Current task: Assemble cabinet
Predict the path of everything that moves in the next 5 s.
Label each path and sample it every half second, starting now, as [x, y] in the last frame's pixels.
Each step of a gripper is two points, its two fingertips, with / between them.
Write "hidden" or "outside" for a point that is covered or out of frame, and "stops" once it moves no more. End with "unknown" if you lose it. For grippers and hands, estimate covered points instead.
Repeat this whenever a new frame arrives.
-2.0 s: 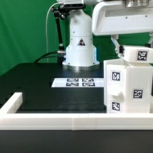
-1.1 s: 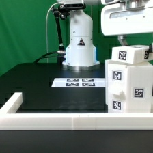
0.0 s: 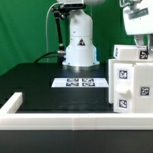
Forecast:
gripper: [143, 52]/[151, 53] [147, 51]/[151, 53] [146, 49]/[152, 50] [146, 47]/[152, 48] [148, 42]/outside [144, 42]/outside [140, 42]/outside [138, 44]/outside [138, 45]/outside [140, 45]/outside [148, 49]/[149, 44]

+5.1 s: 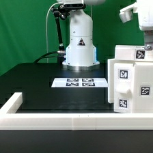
white cabinet top: [141, 54] [141, 54] [140, 54] [137, 53] [138, 53] [139, 53] [139, 54] [140, 54] [140, 54] [141, 55] [145, 54]
white cabinet body: [139, 86] [139, 86] [139, 86] [136, 86] [137, 85] [138, 86] [139, 86] [139, 86] [140, 87] [141, 87] [142, 86]
white cabinet door with handle: [123, 88] [123, 88] [123, 88] [120, 88] [121, 87] [122, 87] [123, 87] [123, 88] [124, 88] [125, 88] [126, 86]
white cabinet door with handle: [118, 80] [118, 80] [118, 80] [116, 80] [117, 79] [118, 79] [118, 80] [118, 80] [119, 80] [119, 80] [121, 79]
gripper: [149, 49]/[148, 45] [147, 54]/[145, 50] [146, 54]/[145, 51] [142, 54]/[146, 51] [137, 54]/[151, 51] [132, 54]/[152, 52] [129, 53]/[152, 52] [127, 53]/[150, 53] [127, 53]/[147, 53] [130, 52]/[144, 53] [139, 52]/[141, 53]

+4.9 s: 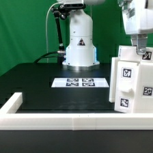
white cabinet top: [144, 55] [149, 54] [139, 55] stops
white cabinet door with handle: [126, 87] [129, 84] [129, 88] stops
white cabinet door with handle: [120, 80] [123, 77] [123, 83] stops
gripper: [137, 52]/[141, 53] [147, 50]/[145, 52] [149, 50]/[147, 52] [150, 45]/[150, 46] [151, 42]/[152, 41] [147, 38]/outside [143, 39]/outside [143, 38]/outside [141, 41]/outside [142, 42]/outside [148, 45]/outside

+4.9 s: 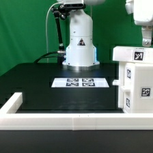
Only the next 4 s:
white cabinet top: [139, 55] [139, 55] [138, 55] [136, 55] [135, 55] [138, 55] [139, 55] [142, 55] [138, 55]
white cabinet body: [141, 87] [141, 87] [139, 87] [138, 88] [136, 88] [137, 87] [137, 87] [139, 87] [134, 87]
white cabinet door with handle: [128, 88] [128, 88] [127, 88] [125, 88] [124, 88] [125, 87] [125, 86] [127, 86] [121, 86]
gripper: [148, 45]/outside [149, 49]/[150, 43] [144, 55]/[147, 48] [144, 54]/[147, 49] [141, 54]/[146, 49] [137, 53]/[152, 50] [135, 52]/outside [133, 51]/outside [129, 51]/outside

